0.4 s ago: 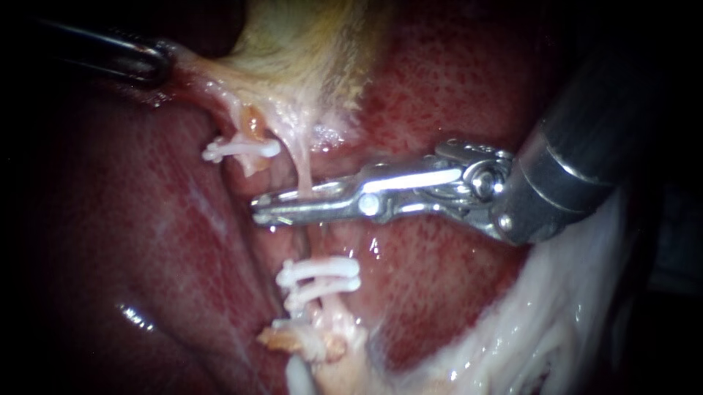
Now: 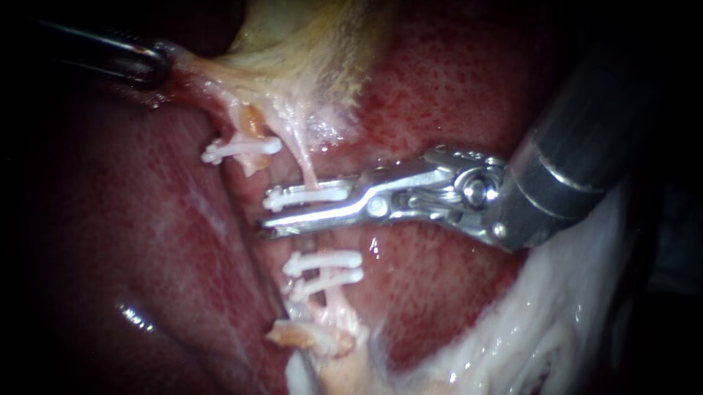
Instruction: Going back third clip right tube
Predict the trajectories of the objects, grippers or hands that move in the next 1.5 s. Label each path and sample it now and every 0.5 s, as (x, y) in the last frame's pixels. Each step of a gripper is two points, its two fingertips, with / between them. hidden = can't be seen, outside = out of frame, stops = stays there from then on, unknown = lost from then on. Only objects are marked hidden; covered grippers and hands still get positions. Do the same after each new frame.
white surgical clip: (306, 197) (298, 195) (297, 195) (323, 200)
yellowish gallbladder with ducts: (291, 72) (290, 72) (290, 72) (317, 76)
left gripper: (171, 60)/(164, 82) (171, 61)/(164, 83) (171, 61)/(164, 83) (216, 83)/(209, 104)
right gripper: (267, 194)/(261, 227) (311, 183)/(294, 230) (399, 176)/(397, 249) (423, 180)/(423, 253)

